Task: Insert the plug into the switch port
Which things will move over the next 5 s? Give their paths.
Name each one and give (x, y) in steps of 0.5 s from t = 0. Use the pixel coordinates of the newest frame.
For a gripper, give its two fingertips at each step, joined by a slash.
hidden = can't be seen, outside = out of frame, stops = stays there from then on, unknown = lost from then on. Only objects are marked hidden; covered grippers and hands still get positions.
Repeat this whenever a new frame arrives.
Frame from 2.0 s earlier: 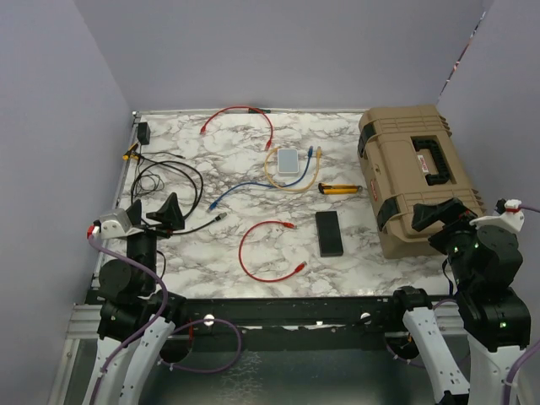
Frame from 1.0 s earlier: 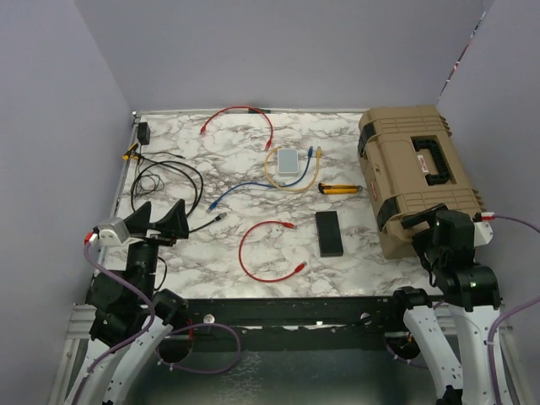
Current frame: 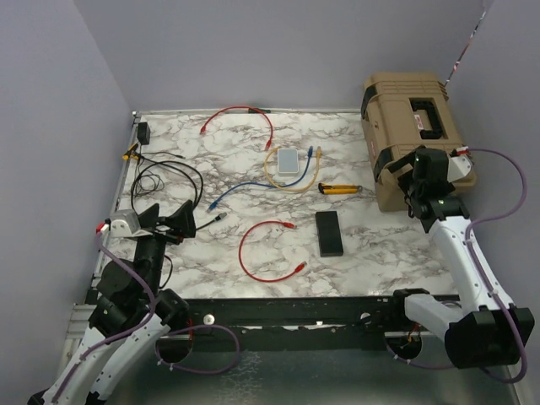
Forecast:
black network switch: (329, 234) (329, 234) (329, 234) (329, 234) (329, 234) (325, 230) (313, 221) (309, 218) stops
robot's left gripper: (159, 203)/(190, 200) (165, 200)/(197, 196) (169, 200)/(201, 196) (172, 200)/(204, 196) (173, 199)/(205, 196) (173, 199)/(205, 196) (171, 199)/(203, 196) (170, 199)/(202, 196) (172, 199)/(204, 197) (209, 202)/(237, 203) (227, 216)/(253, 219)
robot's right gripper: (398, 163)/(416, 188) (403, 145)/(427, 166) (360, 164)/(387, 173) (332, 222)/(359, 229) (329, 247)/(356, 255) (297, 236)/(323, 242) (290, 201)/(318, 200) (309, 191)/(336, 187) (333, 212)/(361, 210) (308, 206)/(337, 201) (302, 191)/(322, 190)

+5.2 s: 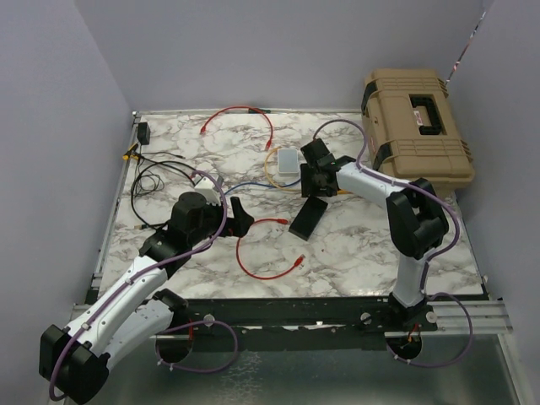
black network switch: (309, 218) (321, 239) (325, 251) (324, 251) (322, 246) (321, 236) (325, 227) (329, 219) stops
robot's left gripper: (228, 215)/(253, 219) (231, 215)/(256, 219) (231, 215)/(256, 221) (216, 203)/(244, 210) (209, 200)/(238, 206) (209, 200)/(238, 206) (208, 200)/(237, 206) (226, 213)/(252, 219) (250, 231)/(274, 239) (258, 206)/(279, 218) (250, 213)/(267, 225)
robot's right gripper: (307, 195)/(323, 195) (324, 219)/(340, 221) (327, 227)/(354, 231) (314, 267)/(342, 266) (289, 274)/(317, 273) (270, 245)/(298, 245) (281, 206)/(309, 205) (321, 208)/(349, 210) (321, 223)/(345, 224) (320, 213)/(345, 214) (325, 205)/(349, 206)

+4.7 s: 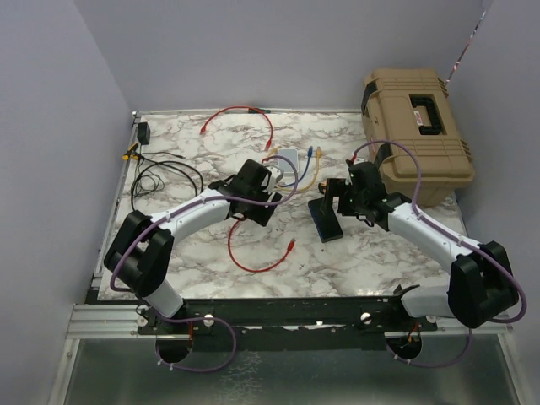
red ethernet cable: (255, 242) (255, 242) (255, 242) (255, 242) (255, 237) (257, 229) (256, 219) (256, 221) (257, 222) (260, 213) (261, 212)
robot's left gripper: (251, 208)/(269, 219) (257, 219)/(273, 231) (275, 245)/(289, 256) (280, 248)/(290, 256) (286, 251)/(287, 251) (284, 229)/(284, 229) (287, 221)/(287, 221) (287, 222)/(287, 222) (289, 223)/(289, 223) (279, 206)/(294, 218) (272, 174)/(289, 188)
robot's right gripper: (323, 206)/(348, 207) (325, 207)/(349, 208) (326, 208)/(349, 209) (326, 208)/(349, 209) (325, 206)/(348, 207) (313, 202)/(330, 208) (297, 202)/(311, 209) (293, 207)/(301, 210) (295, 207)/(296, 207) (294, 189)/(294, 189) (299, 168)/(299, 168)

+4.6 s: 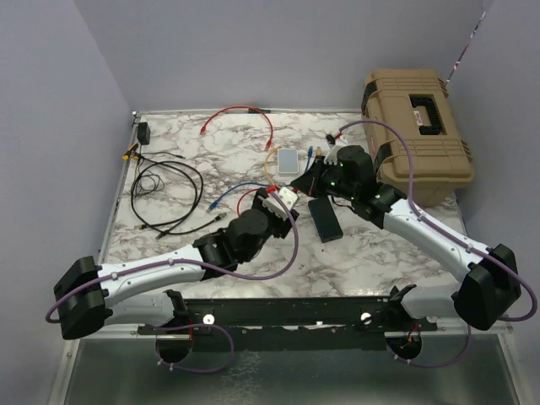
red ethernet cable: (261, 211) (262, 212) (262, 213) (263, 214) (257, 229) (256, 236) (252, 240) (251, 244) (251, 246) (244, 243) (248, 246)
blue ethernet cable: (265, 182) (262, 187) (259, 192) (256, 197) stops
robot's left gripper: (276, 197)/(293, 210) (275, 175)/(291, 191) (292, 180)/(300, 198) (297, 178)/(302, 196) (281, 180)/(291, 197) (276, 182)/(287, 198) (289, 193)/(294, 211) (298, 196)/(300, 210) (303, 204)/(303, 206) (297, 196)/(298, 198) (279, 213)/(280, 214)
robot's right gripper: (295, 183)/(295, 183) (299, 166)/(299, 166) (294, 173)/(294, 173) (295, 178)/(295, 177) (287, 196)/(287, 196) (291, 198)/(291, 198) (293, 194)/(293, 193) (294, 194)/(294, 193) (294, 193)/(294, 193) (296, 195)/(297, 185) (307, 179)/(319, 171)

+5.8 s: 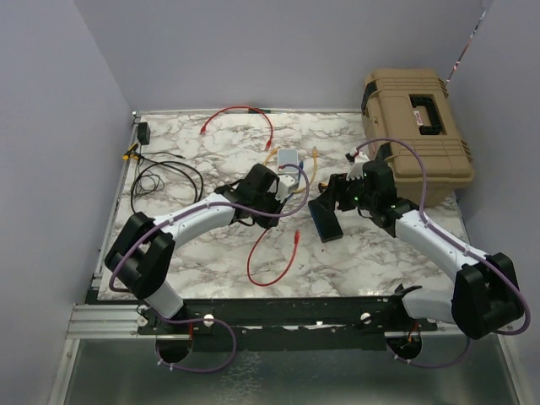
red ethernet cable: (272, 254) (279, 263) (273, 261) (269, 260) (269, 262) (269, 262) (267, 258) (259, 244) (251, 231) (251, 226) (253, 225)
robot's left gripper: (276, 223)/(277, 224) (267, 230)/(268, 231) (249, 221)/(260, 230) (284, 226)/(301, 235) (300, 250)/(315, 255) (304, 257)/(315, 260) (301, 252)/(311, 255) (306, 249)/(308, 250) (289, 241)/(291, 242) stops
robot's right gripper: (318, 199)/(333, 196) (323, 202)/(339, 200) (320, 205)/(336, 205) (324, 204)/(341, 206) (328, 202)/(345, 206) (329, 202)/(346, 205) (329, 201)/(346, 205) (328, 202)/(345, 205) (320, 205)/(337, 208) (313, 197)/(329, 201) (305, 209)/(317, 211)

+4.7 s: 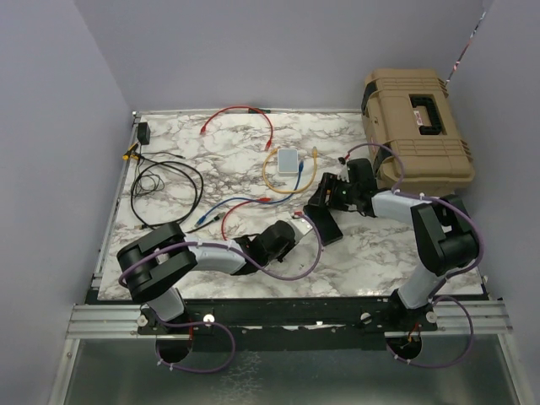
red ethernet cable: (251, 225) (254, 224) (258, 220) (261, 217) stops
robot's left gripper: (286, 240)/(288, 241) (287, 238)/(288, 240) (291, 233)/(292, 234) (293, 229)/(294, 231) (296, 227)/(297, 229) (295, 228)/(297, 230) (295, 226)/(297, 228) (295, 226)/(297, 227) (296, 224)/(297, 225) (291, 223)/(293, 224) (291, 226)/(293, 228)

